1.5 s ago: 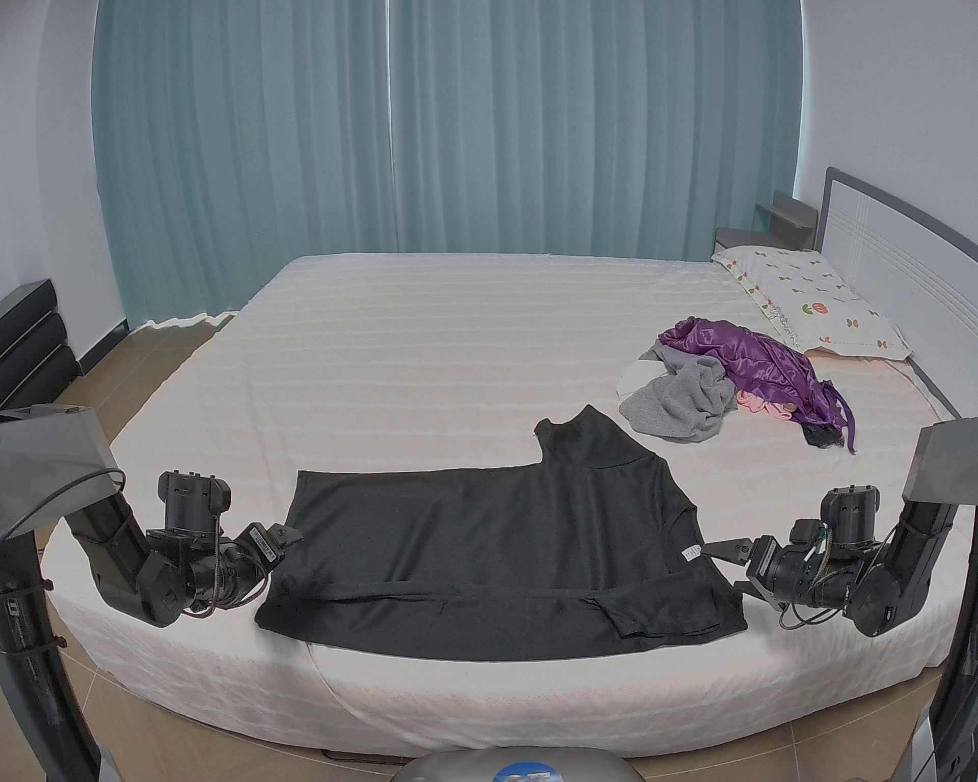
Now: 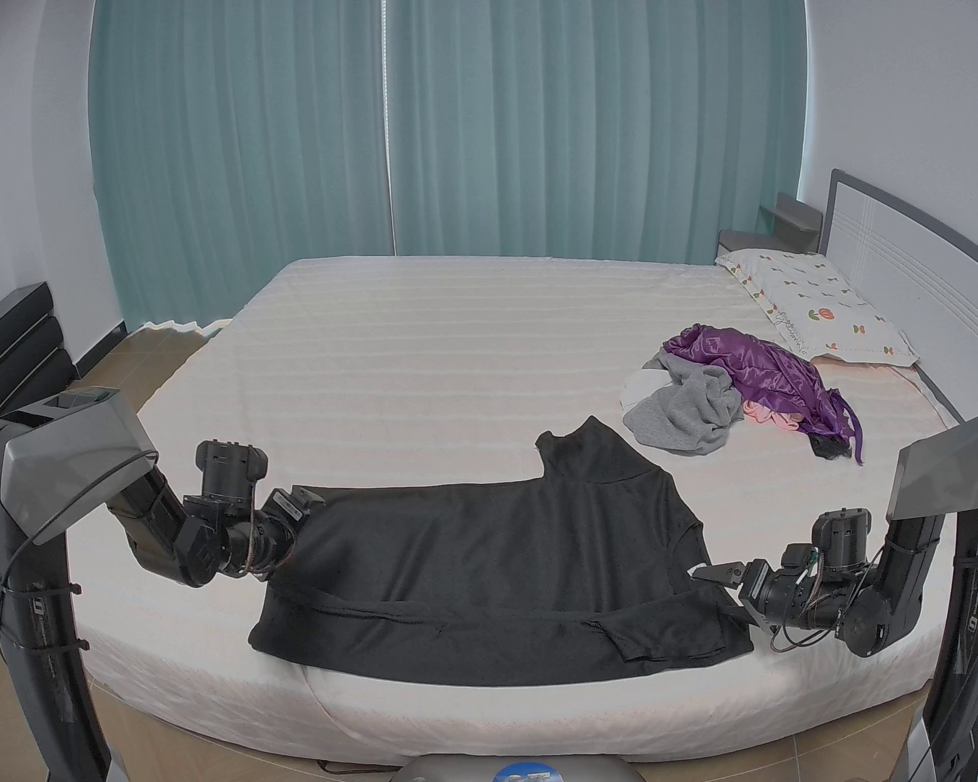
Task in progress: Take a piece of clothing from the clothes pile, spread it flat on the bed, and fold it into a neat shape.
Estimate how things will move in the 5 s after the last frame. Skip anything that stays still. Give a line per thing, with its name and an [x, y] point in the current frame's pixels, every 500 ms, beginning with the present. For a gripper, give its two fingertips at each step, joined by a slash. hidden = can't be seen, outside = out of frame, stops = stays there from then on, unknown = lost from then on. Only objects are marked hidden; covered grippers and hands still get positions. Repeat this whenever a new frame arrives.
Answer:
robot's left gripper: [283, 556]/[318, 502] [258, 576]/[295, 526] [275, 593]/[308, 563] [284, 575]/[287, 573] [283, 576]/[285, 573] [283, 577]/[286, 575] [282, 581]/[285, 578] [272, 580]/[275, 577] [250, 599]/[253, 597] [239, 610]/[242, 607] [231, 629]/[234, 626]
robot's right gripper: [696, 575]/[727, 609] [696, 575]/[727, 610] [695, 576]/[726, 609] [686, 566]/[724, 585] [675, 576]/[715, 587] [679, 594]/[717, 601] [703, 597]/[705, 598] [718, 597]/[720, 597] [739, 605]/[741, 605] [747, 601]/[749, 602] [757, 609]/[759, 610]

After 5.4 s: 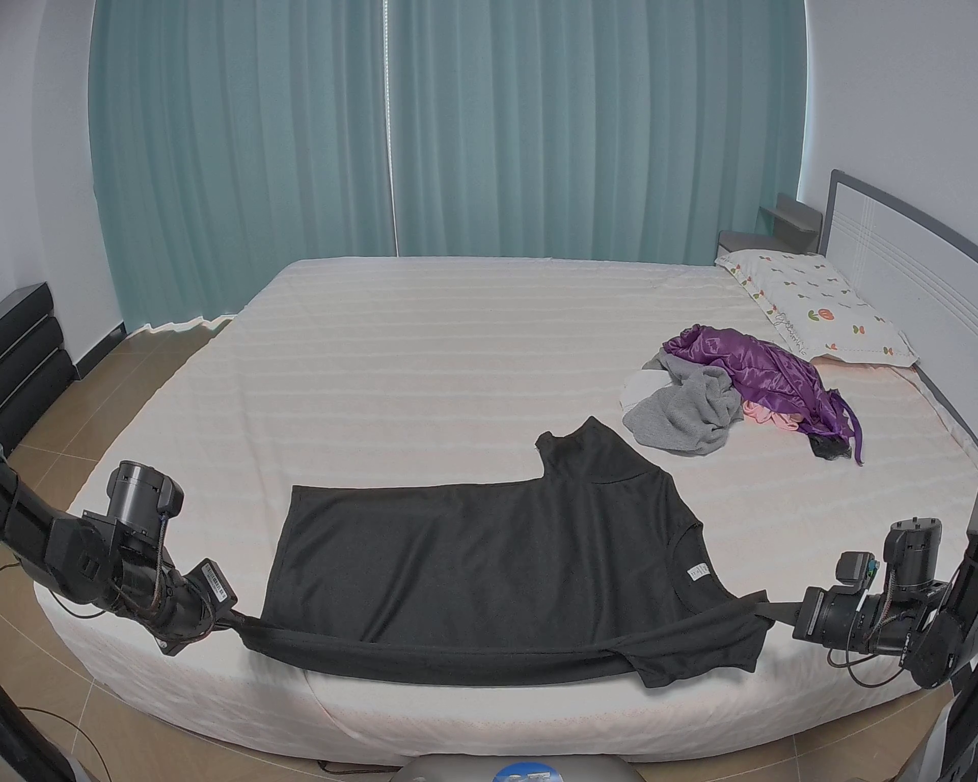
black T-shirt: [516, 574] [516, 572] [515, 570] [515, 568] [515, 569] [515, 569] [514, 581] [512, 601] [511, 596] stops
robot's left gripper: [229, 622]/[232, 620] [247, 597]/[250, 594] [260, 589]/[263, 586] [267, 592]/[270, 590] [263, 596]/[280, 580] [246, 604]/[290, 555] [253, 590]/[289, 532] [252, 594]/[288, 536] [254, 594]/[290, 537] [255, 554]/[291, 498] [263, 527]/[298, 475]
robot's right gripper: [759, 609]/[761, 610] [741, 576]/[743, 577] [726, 566]/[728, 567] [719, 567]/[721, 568] [708, 570]/[722, 576] [705, 544]/[739, 574] [712, 534]/[738, 571] [710, 539]/[736, 576] stops

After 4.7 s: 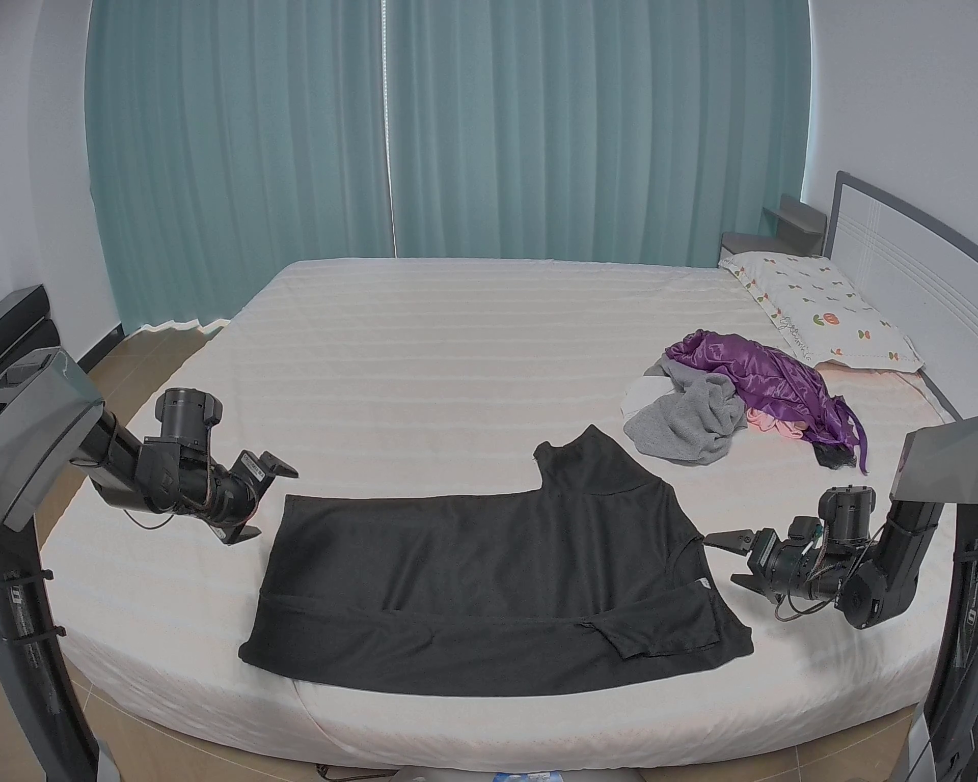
robot's left gripper: [259, 529]/[294, 475] [261, 530]/[299, 481] [280, 512]/[324, 479] [281, 510]/[324, 482] [277, 503]/[318, 475] [278, 510]/[318, 480] [288, 496]/[291, 494] [276, 494]/[278, 492] stops
robot's right gripper: [707, 541]/[734, 577] [706, 542]/[732, 578] [705, 544]/[732, 580] [705, 546]/[732, 581] [705, 546]/[732, 582] [705, 547]/[732, 582] [706, 544]/[732, 579] [703, 536]/[731, 570] [662, 483]/[698, 517] [629, 441]/[670, 470] [623, 462]/[661, 487]

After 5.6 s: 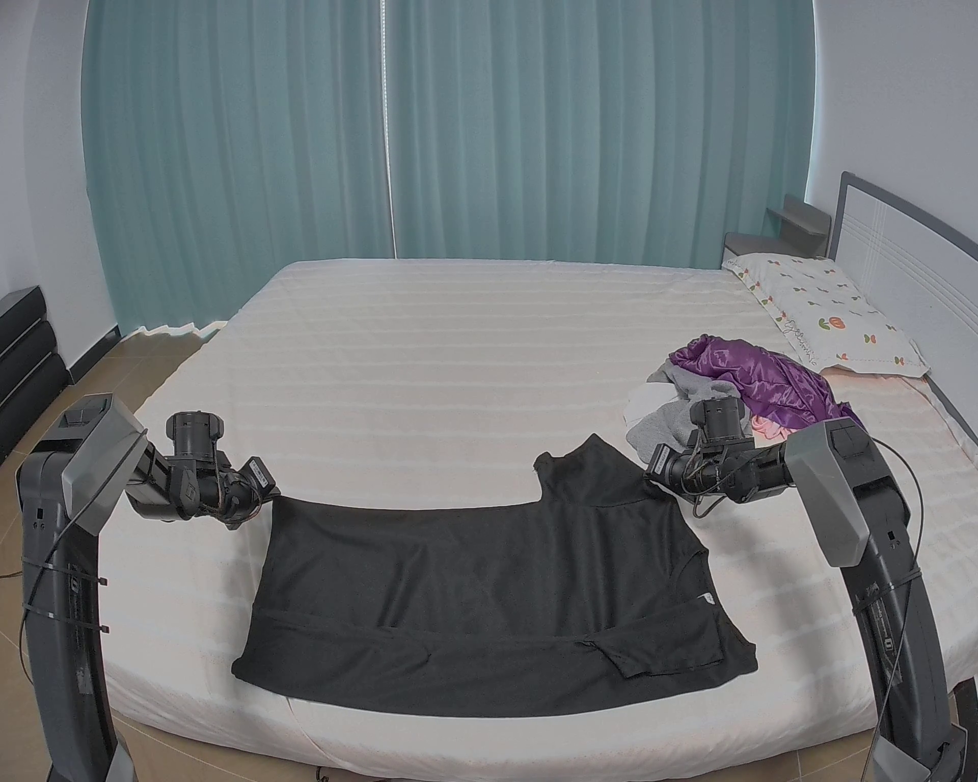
black T-shirt: [506, 597] [506, 596] [501, 591] [496, 586] [494, 584] [494, 586] [495, 599] [496, 614] [497, 627] stops
robot's left gripper: [276, 493]/[278, 491] [273, 486]/[275, 484] [269, 481]/[271, 479] [257, 468]/[259, 466] [248, 460]/[250, 458] [247, 461]/[249, 459] [252, 485]/[254, 483] [250, 512]/[252, 510] [249, 545]/[252, 542] [252, 575]/[254, 573] [245, 589]/[261, 580]
robot's right gripper: [648, 476]/[650, 477] [656, 462]/[658, 463] [673, 449]/[675, 451] [682, 438]/[684, 440] [680, 445]/[682, 447] [687, 450]/[689, 451] [694, 477]/[696, 479] [708, 512]/[710, 514] [715, 553]/[717, 555] [717, 577]/[719, 579] [706, 584]/[720, 591]

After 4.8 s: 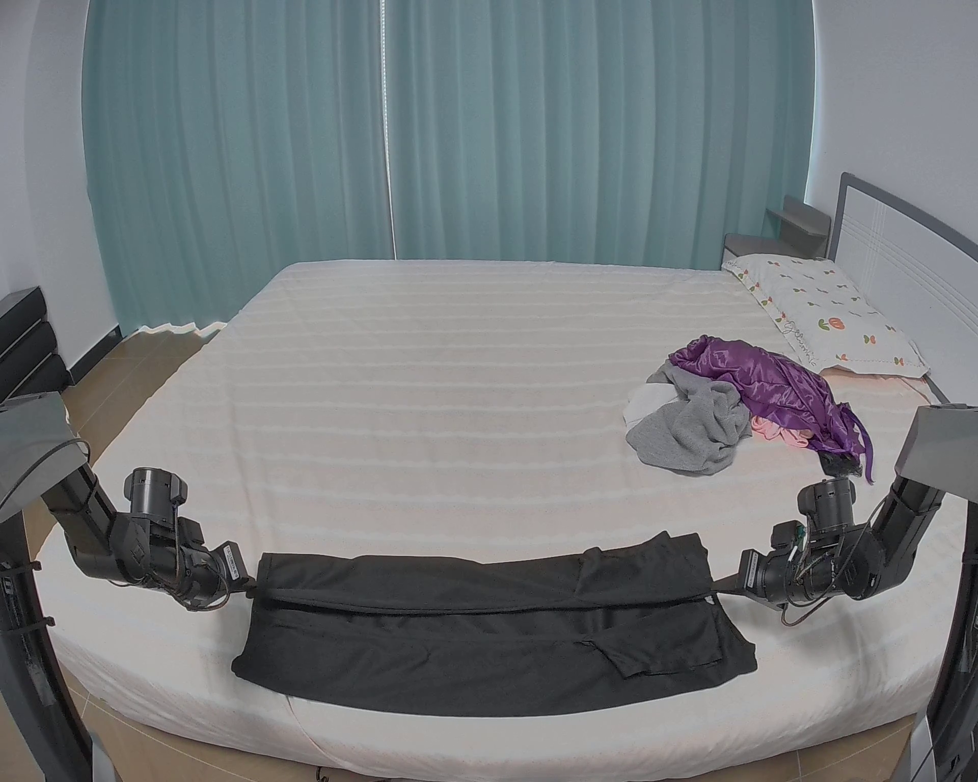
robot's left gripper: [252, 584]/[255, 582] [229, 592]/[276, 563] [252, 549]/[297, 516] [259, 558]/[306, 529] [271, 549]/[273, 547] [266, 543]/[268, 541] [266, 545]/[268, 543] [266, 545]/[268, 543] [260, 550]/[274, 539] [247, 558]/[287, 520] [245, 555]/[282, 514]
robot's right gripper: [715, 587]/[717, 588] [693, 559]/[733, 581] [686, 519]/[721, 550] [683, 533]/[718, 563] [683, 535]/[719, 565] [685, 531]/[722, 561] [678, 535]/[705, 556] [697, 541]/[700, 543] [694, 536]/[707, 546] [676, 507]/[712, 537] [652, 544]/[690, 564]

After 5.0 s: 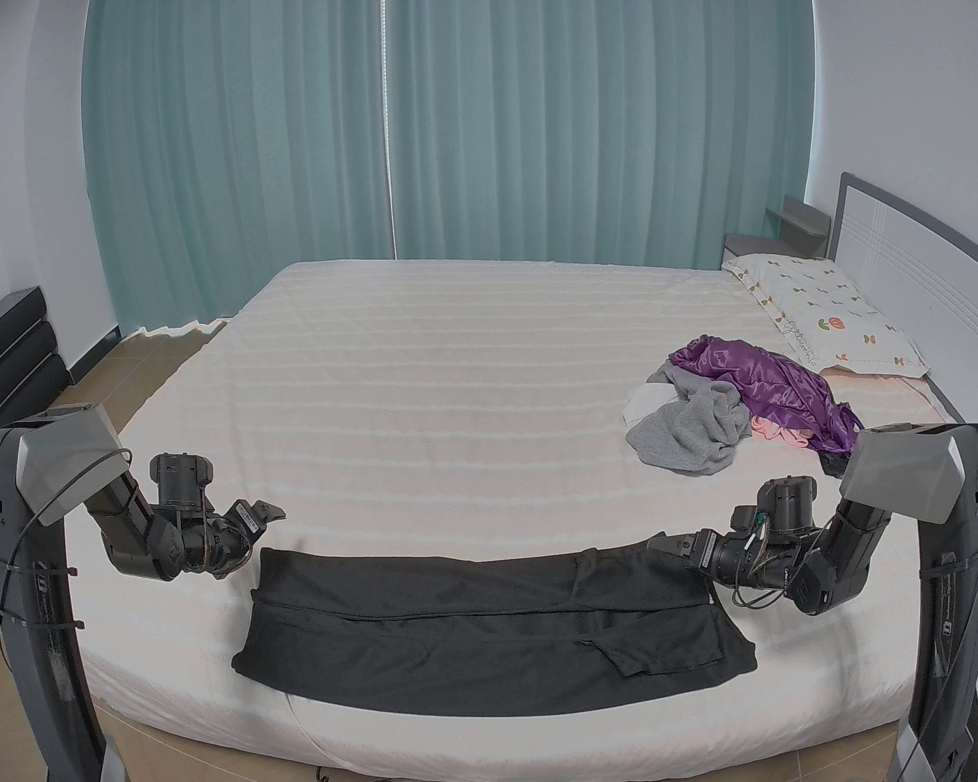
black T-shirt: [495, 628] [495, 628] [495, 628] [495, 628] [496, 610] [497, 597] stops
robot's left gripper: [245, 555]/[282, 514] [244, 555]/[281, 514] [245, 555]/[282, 514] [240, 564]/[278, 522] [240, 598]/[278, 555] [232, 618]/[273, 577] [229, 629]/[272, 591] [229, 633]/[273, 596] [245, 624]/[248, 622] [239, 628]/[242, 626] [220, 614]/[267, 579]
robot's right gripper: [652, 544]/[690, 564] [677, 576]/[679, 576] [682, 582]/[686, 583] [679, 548]/[714, 578] [694, 544]/[727, 585] [694, 555]/[723, 599] [693, 569]/[722, 612] [693, 573]/[722, 615] [692, 573]/[722, 616] [692, 573]/[722, 616] [696, 561]/[725, 604]

